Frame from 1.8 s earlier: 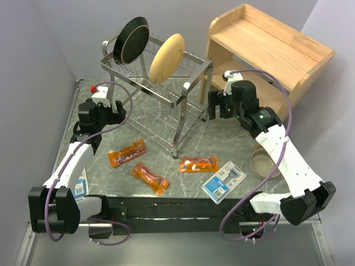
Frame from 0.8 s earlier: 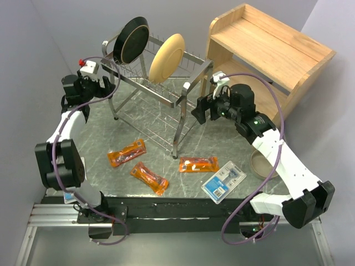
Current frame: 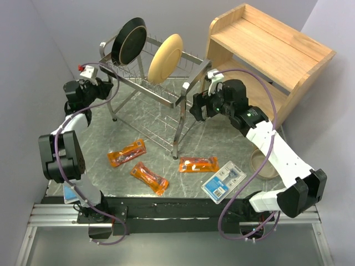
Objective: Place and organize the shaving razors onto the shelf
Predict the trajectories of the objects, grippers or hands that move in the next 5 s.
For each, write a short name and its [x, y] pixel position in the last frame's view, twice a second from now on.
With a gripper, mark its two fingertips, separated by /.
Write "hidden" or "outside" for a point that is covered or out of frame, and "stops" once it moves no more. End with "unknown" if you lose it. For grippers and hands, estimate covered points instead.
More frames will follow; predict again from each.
metal dish rack: [156, 93] [123, 95] [112, 96] [109, 95] [99, 88] [99, 83] [99, 75] [98, 72] stops
black plate: [129, 42] [91, 49] [79, 53] [76, 54] [65, 51] [67, 42] [66, 36] stops
yellow plate: [165, 59] [134, 59] [124, 60] [122, 60] [112, 52] [111, 45] [111, 37] stops
robot's left gripper: [109, 83]/[111, 84] [76, 97]/[79, 97] [65, 104]/[68, 103] [65, 106]/[68, 105] [57, 105]/[59, 104] [58, 92]/[60, 91] [46, 90]/[46, 90] [46, 90]/[48, 88] [43, 83]/[54, 72] [165, 63]/[177, 73] [196, 68]/[207, 74]
robot's right gripper: [190, 110]/[206, 102] [185, 115]/[199, 106] [161, 122]/[171, 110] [149, 115]/[156, 109] [142, 102]/[146, 99] [140, 95]/[142, 94] [138, 85]/[142, 84] [137, 82]/[141, 81] [161, 92]/[177, 86] [215, 97]/[235, 93] [252, 108]/[276, 110]

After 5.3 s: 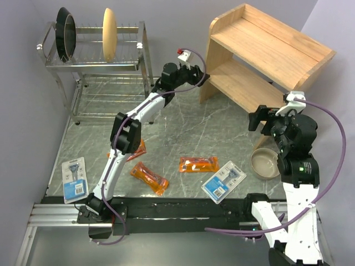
wooden shelf: [264, 71] [264, 71] [261, 71] [238, 74] [223, 75] [219, 72] stops
robot's left gripper: [199, 70]/[210, 76] [208, 62]/[214, 67] [204, 65]/[206, 66] [178, 79]/[180, 80] [166, 92]/[169, 93] [164, 93]/[168, 94] [161, 96]/[178, 102] [158, 122]/[169, 138] [160, 142]/[167, 157] [157, 134]/[165, 150] [152, 131]/[162, 145]
robot's right gripper: [251, 113]/[273, 114] [249, 116]/[271, 116] [252, 118]/[275, 118] [262, 121]/[286, 125] [255, 115]/[277, 116] [254, 101]/[274, 101] [254, 96]/[275, 96] [242, 130]/[260, 116] [238, 169]/[236, 153] [228, 178]/[221, 169] [232, 181]/[224, 175]

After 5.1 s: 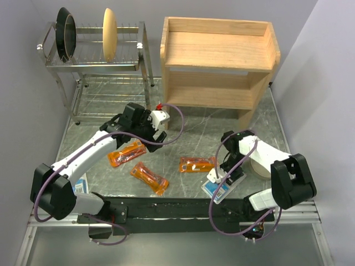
blue razor pack: [224, 182] [222, 180] [216, 158] [205, 142] [197, 135] [189, 125] [180, 107] [181, 98] [184, 97] [183, 96] [182, 93]
robot's left gripper: [152, 130]/[162, 145] [157, 129]/[167, 142] [181, 130]/[187, 138] [186, 136]/[191, 144] [186, 140]/[188, 144] [177, 136]/[178, 137] [172, 116]/[173, 115] [177, 105]/[177, 102] [181, 114]/[183, 104] [181, 116]/[183, 104] [179, 119]/[183, 102]
robot's right gripper: [232, 183]/[225, 177] [226, 178]/[226, 178] [222, 158]/[221, 157] [211, 141]/[210, 140] [201, 136]/[200, 134] [203, 124]/[202, 113] [209, 111]/[221, 96] [207, 121]/[219, 109] [190, 116]/[190, 116] [184, 117]/[184, 117] [186, 107]/[186, 107]

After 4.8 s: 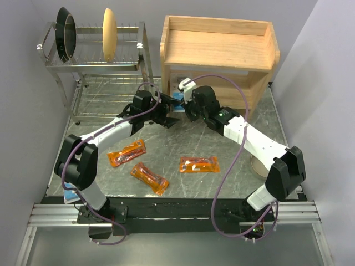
blue razor pack: [183, 94] [181, 90] [180, 89] stops
blue razor pack: [75, 180] [75, 180] [75, 180] [75, 180] [75, 180] [75, 180] [75, 180] [76, 173] [84, 151] [109, 129] [110, 130]
robot's left gripper: [180, 119]/[183, 102] [174, 112]/[178, 95] [160, 107]/[164, 90] [147, 109]/[156, 96] [94, 111]/[115, 111] [63, 157]/[77, 154] [71, 172]/[79, 170] [75, 174]/[77, 173] [79, 136]/[79, 136] [107, 126]/[107, 126] [111, 129]/[111, 129]
robot's right gripper: [186, 111]/[186, 111] [184, 100]/[184, 100] [181, 97]/[181, 97] [178, 94]/[178, 94] [191, 101]/[200, 95] [191, 122]/[199, 114] [192, 124]/[201, 115] [192, 124]/[201, 116] [174, 131]/[184, 120] [142, 141]/[153, 130] [120, 146]/[131, 137]

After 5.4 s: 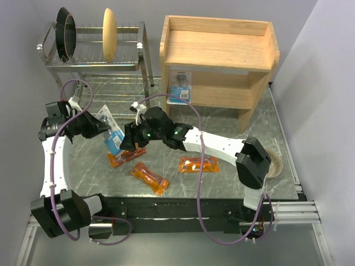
blue razor pack: [110, 130] [111, 132] [162, 109] [212, 113] [225, 104] [230, 96] [233, 95] [234, 97] [236, 98] [236, 94] [237, 91]
robot's left gripper: [108, 127]/[108, 127] [108, 128]/[109, 128] [112, 118]/[120, 115] [155, 122]/[159, 124] [188, 132]/[190, 135] [200, 130]/[202, 133] [209, 124]/[210, 126] [219, 113]/[219, 113] [224, 112]/[224, 112] [222, 107]/[222, 107] [222, 106]/[222, 106]
robot's right gripper: [120, 147]/[130, 141] [121, 148]/[124, 146] [171, 124]/[173, 124] [218, 127]/[219, 127] [229, 113]/[230, 115] [234, 105]/[235, 107] [238, 95]/[241, 107] [239, 111]/[245, 121] [240, 117]/[240, 117] [234, 113]/[235, 114] [235, 106]/[236, 107]

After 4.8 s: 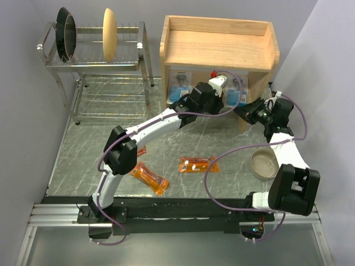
orange razor pack: [199, 165] [199, 165] [199, 165] [199, 165] [200, 163] [202, 147] [207, 117] [213, 94] [223, 91] [227, 91] [229, 90]
robot's left gripper: [223, 105]/[223, 105] [208, 115]/[209, 116] [185, 134]/[190, 147] [186, 155]/[188, 167] [191, 160]/[192, 168] [196, 158]/[196, 158] [198, 120]/[198, 120] [201, 101]/[201, 101] [211, 100]/[211, 100] [216, 102]/[216, 102] [217, 95]/[217, 98]
robot's right gripper: [234, 108]/[235, 109] [235, 106]/[237, 109] [221, 135]/[236, 129] [225, 144]/[241, 138] [227, 144]/[243, 138] [227, 143]/[244, 139] [229, 130]/[246, 126] [220, 113]/[229, 105] [204, 114]/[209, 103] [207, 106]/[211, 100] [213, 103]/[213, 102]

